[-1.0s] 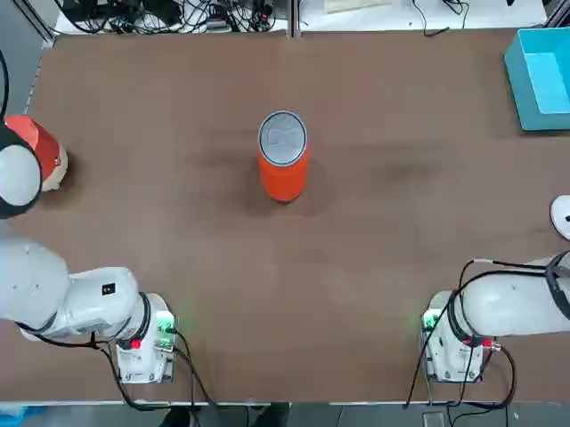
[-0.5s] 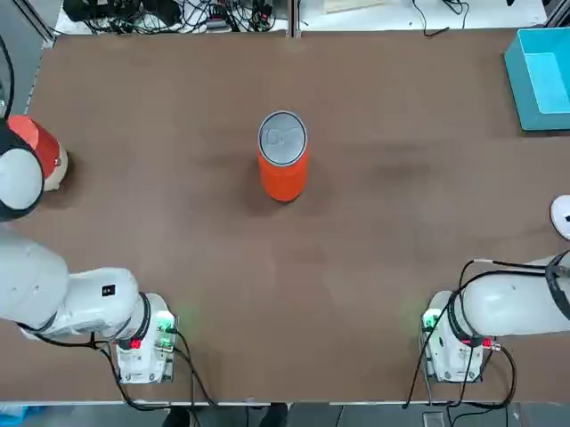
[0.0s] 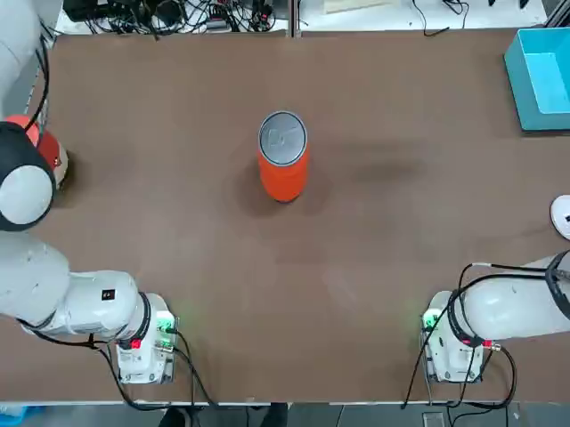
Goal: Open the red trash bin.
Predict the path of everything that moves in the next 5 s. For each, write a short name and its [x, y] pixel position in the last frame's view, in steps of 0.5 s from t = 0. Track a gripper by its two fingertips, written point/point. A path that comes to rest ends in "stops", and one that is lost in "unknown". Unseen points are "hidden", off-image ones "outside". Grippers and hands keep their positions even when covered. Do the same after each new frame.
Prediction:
grey lid of the red trash bin: [282, 138] [282, 138] [282, 138] [282, 138] [282, 138] [282, 138] [282, 138] [281, 139] [273, 129] stops
left gripper: [158, 40]/[156, 36] [205, 69]/[204, 64] [246, 97]/[245, 92] [258, 125]/[257, 119] [261, 134]/[261, 127] [262, 135]/[262, 128] [262, 135]/[262, 128] [262, 135]/[262, 128] [262, 134]/[262, 127] [248, 101]/[247, 95] [201, 60]/[199, 55]
right gripper: [491, 5]/[522, 8] [428, 35]/[444, 36] [370, 69]/[372, 68] [325, 113]/[328, 112] [309, 127]/[312, 127] [302, 134]/[305, 134] [298, 139]/[301, 139] [298, 139]/[301, 139] [312, 97]/[313, 96] [374, 55]/[377, 54] [476, 20]/[479, 19]

